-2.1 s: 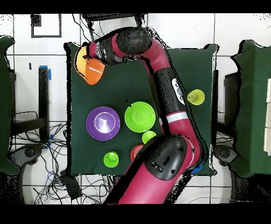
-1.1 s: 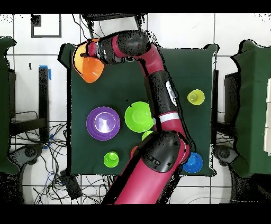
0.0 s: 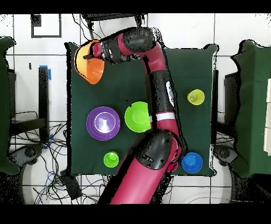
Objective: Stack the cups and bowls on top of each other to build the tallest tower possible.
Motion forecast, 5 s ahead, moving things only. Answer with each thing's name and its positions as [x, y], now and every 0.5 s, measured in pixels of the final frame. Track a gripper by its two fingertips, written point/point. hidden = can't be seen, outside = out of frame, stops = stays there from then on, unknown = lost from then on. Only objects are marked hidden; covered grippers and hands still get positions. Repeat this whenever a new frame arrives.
large orange bowl: [90, 62] [92, 61] [93, 61] [94, 61] [94, 60] [94, 59] [95, 58] [96, 56] [99, 55] [105, 53] [109, 52]
gripper: [86, 57]/[86, 57] [92, 55]/[92, 55] [96, 55]/[96, 55] [97, 54]/[97, 54] [97, 53]/[97, 53] [96, 51]/[96, 51] [97, 48]/[97, 48] [100, 45]/[100, 45] [103, 42]/[103, 42] [110, 41]/[110, 41] [112, 37]/[118, 35]

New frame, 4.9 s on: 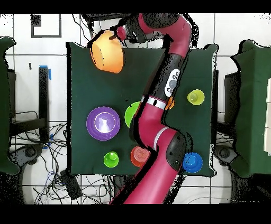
large orange bowl: [107, 52] [119, 52] [124, 46] [122, 37] [126, 43] stops
gripper: [111, 37]/[118, 35] [117, 30]/[124, 28] [121, 28]/[128, 26] [124, 30]/[131, 27] [127, 34]/[133, 30] [130, 35]/[136, 31] [132, 37]/[139, 32] [136, 41]/[143, 37] [140, 44]/[147, 39] [142, 45]/[149, 40] [147, 46]/[154, 41]

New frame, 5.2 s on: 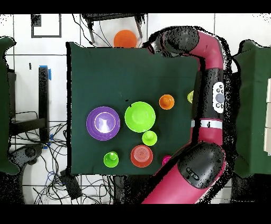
gripper: [148, 46]/[155, 42] [147, 46]/[154, 42] [143, 48]/[150, 43] [146, 52]/[152, 47] [150, 57]/[156, 51] [152, 57]/[159, 52] [153, 64]/[160, 60] [152, 72]/[158, 68] [149, 82]/[155, 78] [149, 83]/[156, 80] [150, 83]/[156, 80]

